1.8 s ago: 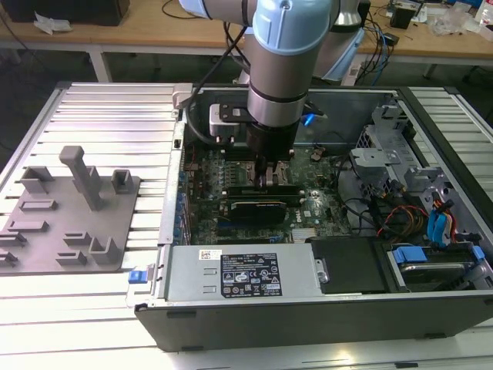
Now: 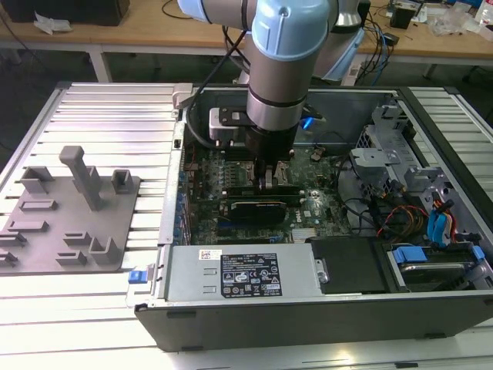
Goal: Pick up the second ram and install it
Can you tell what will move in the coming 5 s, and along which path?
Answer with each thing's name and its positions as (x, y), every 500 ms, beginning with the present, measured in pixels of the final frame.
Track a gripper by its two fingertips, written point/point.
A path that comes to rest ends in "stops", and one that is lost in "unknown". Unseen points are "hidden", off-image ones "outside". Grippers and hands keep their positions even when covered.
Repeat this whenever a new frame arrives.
gripper: (253, 197)/(253, 203) (253, 192)/(254, 198) (258, 188)/(259, 194) (260, 188)/(261, 194) (261, 190)/(261, 192) (261, 190)/(261, 190) (261, 190)/(261, 190) (261, 190)/(261, 190) (262, 190)/(262, 190) (276, 190)/(276, 190) (285, 190)/(285, 190)

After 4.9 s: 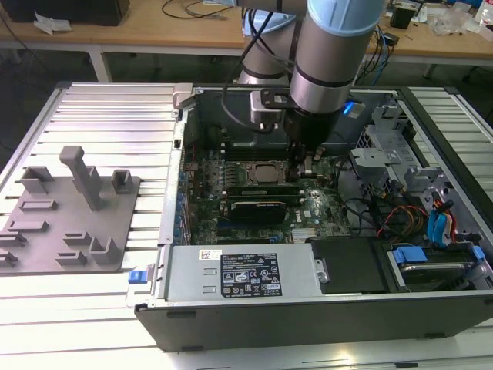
gripper: (283, 190)/(283, 190) (290, 190)/(290, 190) (289, 193)/(289, 193) (289, 194)/(289, 194) (289, 195)/(289, 195) (289, 196)/(289, 196) (289, 195)/(289, 195) (290, 191)/(290, 191) (280, 191)/(280, 191) (262, 191)/(262, 191) (252, 191)/(252, 191)

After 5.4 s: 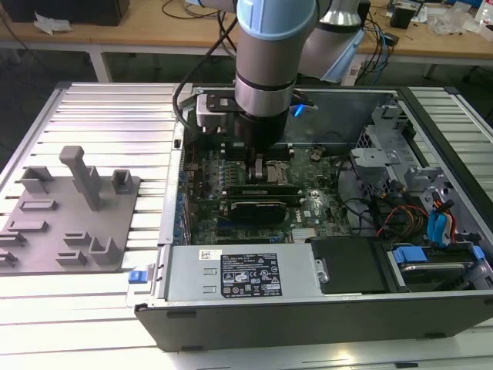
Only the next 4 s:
gripper: (245, 191)/(245, 191) (244, 193)/(244, 193) (244, 194)/(244, 194) (244, 195)/(244, 195) (243, 196)/(243, 196) (243, 197)/(243, 197) (243, 197)/(243, 197) (244, 187)/(244, 187) (257, 187)/(257, 187)

